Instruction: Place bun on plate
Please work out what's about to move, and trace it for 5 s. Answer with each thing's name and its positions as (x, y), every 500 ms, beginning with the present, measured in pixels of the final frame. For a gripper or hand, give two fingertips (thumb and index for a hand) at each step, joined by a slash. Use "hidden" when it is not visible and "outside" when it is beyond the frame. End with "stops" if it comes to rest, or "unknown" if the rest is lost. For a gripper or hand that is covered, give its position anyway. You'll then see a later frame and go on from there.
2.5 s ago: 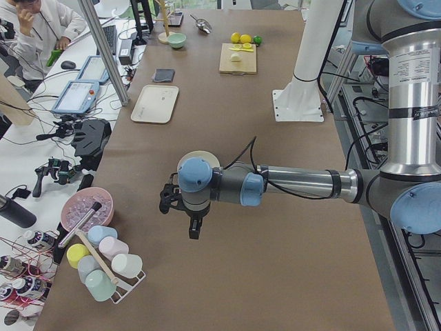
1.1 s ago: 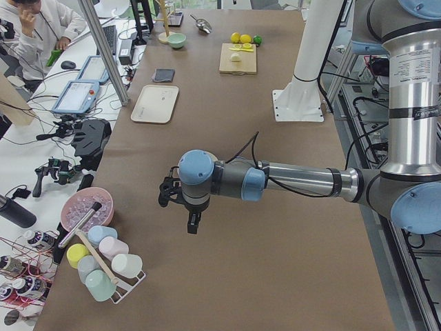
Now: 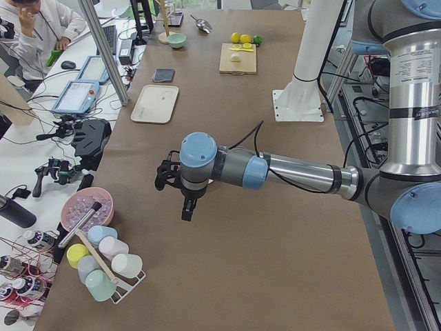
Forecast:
round cream plate: (198, 168) (198, 168) (198, 168) (198, 168) (198, 168) (198, 168) (198, 168) (198, 168) (202, 165) (201, 140) (201, 113)
hand on the left: (19, 9)/(26, 8) (18, 8)/(25, 8) (20, 9)/(27, 8) (24, 10)/(31, 9) (28, 7)/(33, 5) (32, 4)/(36, 1) (33, 3)/(37, 0) (33, 3)/(37, 0) (37, 4)/(43, 1) (32, 3)/(37, 0) (25, 2)/(29, 0)
robot's left gripper: (187, 216)/(195, 192) (175, 213)/(184, 189) (172, 211)/(182, 187) (172, 195)/(181, 174) (179, 191)/(185, 171) (183, 189)/(190, 171) (189, 194)/(196, 177) (193, 191)/(197, 181) (195, 183)/(196, 183) (189, 154)/(189, 154) (200, 126)/(200, 125)

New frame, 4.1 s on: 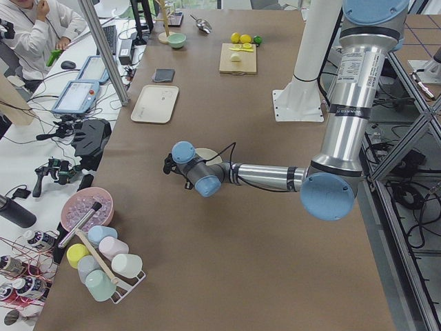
round cream plate: (202, 165) (201, 137) (201, 111) (215, 101) stops
small pale bun: (235, 57) (235, 57) (235, 57) (235, 57) (235, 57) (235, 57) (235, 57) (235, 57) (235, 57) (233, 61) (226, 72)
hand on the left: (38, 4)/(43, 1) (31, 3)/(36, 0) (24, 2)/(29, 0) (29, 3)/(33, 0) (35, 8)/(41, 6) (42, 13)/(48, 12) (49, 18)/(55, 18) (55, 23)/(61, 25) (60, 28)/(66, 32) (64, 31)/(70, 37) (64, 31)/(70, 37)
robot's left gripper: (195, 182)/(195, 181) (189, 150)/(189, 150) (202, 124)/(202, 123) (216, 114)/(216, 113) (219, 111)/(218, 102) (206, 116)/(206, 102) (192, 136)/(196, 120) (184, 155)/(190, 139) stops
robot's right gripper: outside outside outside outside outside (218, 13)/(217, 7) (224, 28)/(223, 22) (227, 45)/(227, 38) (228, 58)/(228, 50) (232, 57)/(232, 53) (230, 60)/(230, 58)

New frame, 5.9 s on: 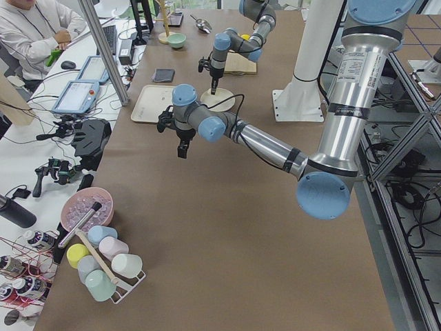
robot's left gripper: (184, 157)/(190, 141) (184, 159)/(190, 142) (182, 161)/(188, 144) (172, 183)/(180, 164) (184, 243)/(193, 218) (204, 260)/(208, 233) (203, 255)/(206, 228) (203, 255)/(206, 227) (201, 251)/(204, 224) stops
robot's right gripper: (210, 92)/(210, 91) (213, 98)/(214, 91) (211, 94)/(212, 85) (197, 75)/(198, 66) (194, 41)/(193, 33) (205, 16)/(204, 9) (218, 4)/outside (224, 0)/outside outside stops

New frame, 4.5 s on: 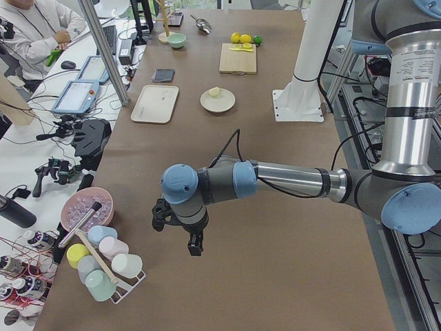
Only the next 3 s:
hand on the left: (64, 31)/(70, 37) (64, 30)/(69, 36) (61, 35)/(66, 41) (56, 45)/(62, 50) (52, 53)/(58, 59) stops

